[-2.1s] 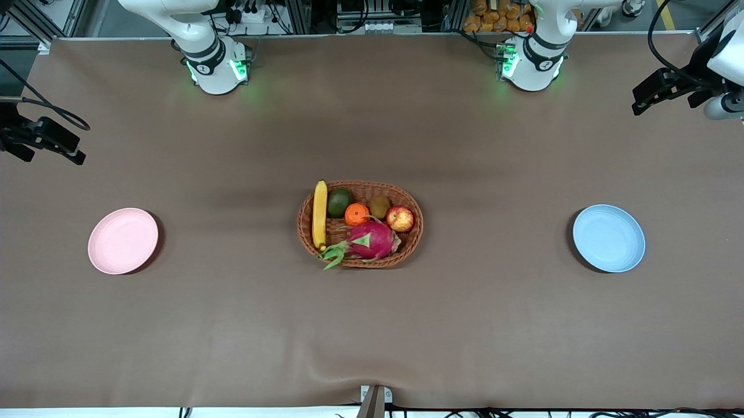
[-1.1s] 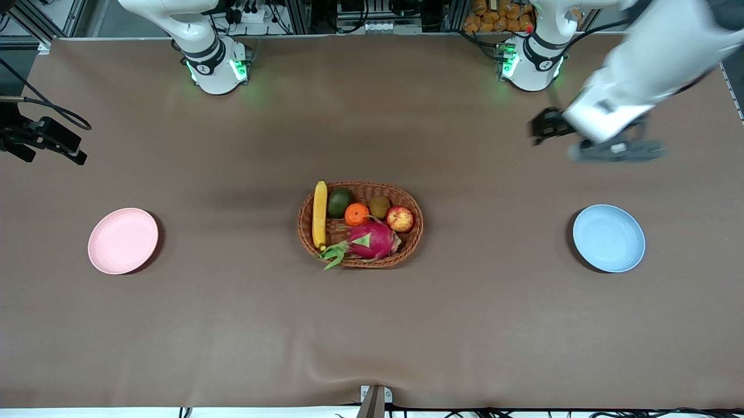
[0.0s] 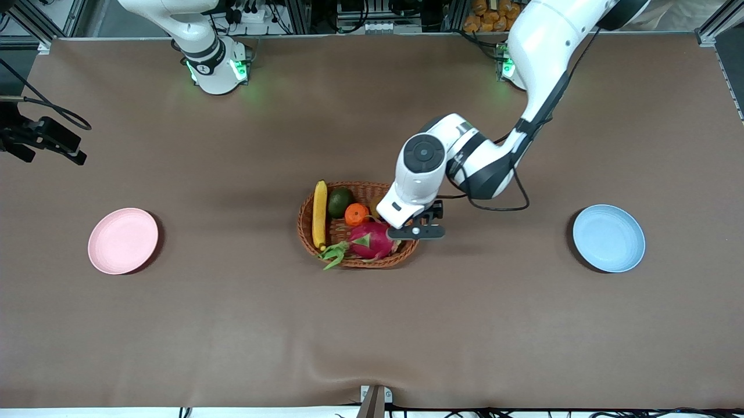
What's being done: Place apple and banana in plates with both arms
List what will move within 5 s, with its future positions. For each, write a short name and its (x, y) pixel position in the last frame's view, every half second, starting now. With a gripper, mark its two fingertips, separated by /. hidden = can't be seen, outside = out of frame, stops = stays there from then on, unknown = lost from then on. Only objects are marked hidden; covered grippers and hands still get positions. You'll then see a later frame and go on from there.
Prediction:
red apple: hidden hidden hidden hidden hidden hidden hidden hidden (605, 235) (622, 243) (619, 238)
robot's left gripper: (392, 220)/(426, 219) (385, 222)/(416, 222) (388, 221)/(410, 222) (392, 221)/(408, 221) (392, 220)/(408, 220) (398, 218)/(414, 218) (414, 217)/(431, 216) (506, 223)/(526, 224) (606, 238)/(626, 243) (623, 246)/(640, 252) (621, 240)/(636, 246)
robot's right gripper: (35, 158)/(82, 161) (35, 158)/(82, 161) (35, 158)/(82, 161) (35, 158)/(82, 161) (37, 158)/(84, 161) (38, 158)/(85, 161) (38, 159)/(86, 161) (39, 159)/(86, 161) (64, 171)/(108, 173) (142, 183)/(184, 182) (230, 198)/(268, 198)

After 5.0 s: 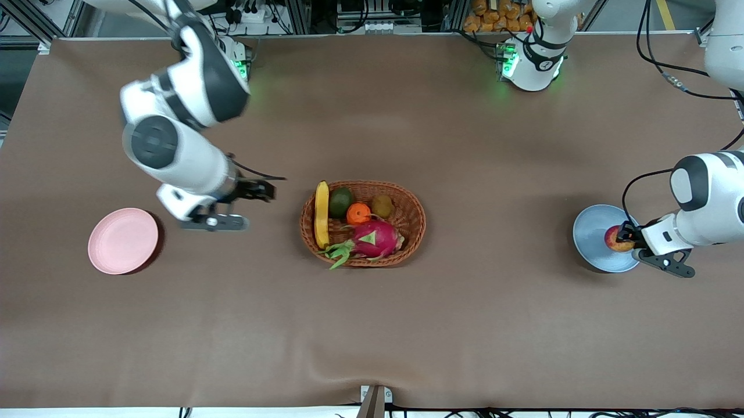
yellow banana: (322, 215) (322, 215) (322, 215) (322, 215) (322, 215) (318, 213) (313, 212) (259, 223) (192, 234) (125, 234) (117, 228)
robot's left gripper: (621, 240)/(637, 246) (610, 240)/(635, 249) (600, 233)/(635, 241) (605, 193)/(651, 193) (632, 166)/(683, 164) (625, 146)/(679, 144) (629, 134)/(681, 129) (630, 125)/(683, 119) (625, 124)/(676, 119) stops
robot's right gripper: (226, 197)/(264, 197) (291, 214)/(324, 215) (304, 217)/(327, 219) (305, 217)/(328, 219) (310, 215)/(331, 218) (314, 218)/(327, 220) (305, 214)/(319, 216) (279, 218)/(294, 221) (180, 236)/(196, 239) (109, 236)/(124, 237) (114, 231)/(127, 230)

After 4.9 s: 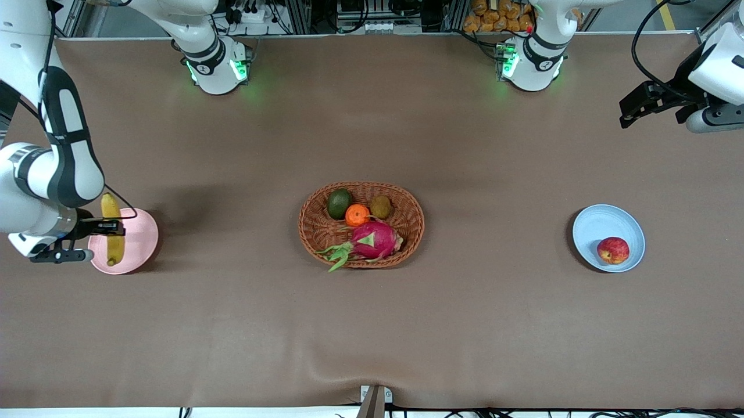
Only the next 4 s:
yellow banana: (114, 229) (127, 227) stops
robot's right gripper: (108, 232)/(122, 232) (123, 231)/(135, 230) (112, 234)/(136, 232) (90, 236)/(120, 231) (81, 227)/(115, 223) (79, 188)/(117, 192) (49, 149)/(89, 155) (44, 140)/(88, 146) (44, 143)/(93, 148)

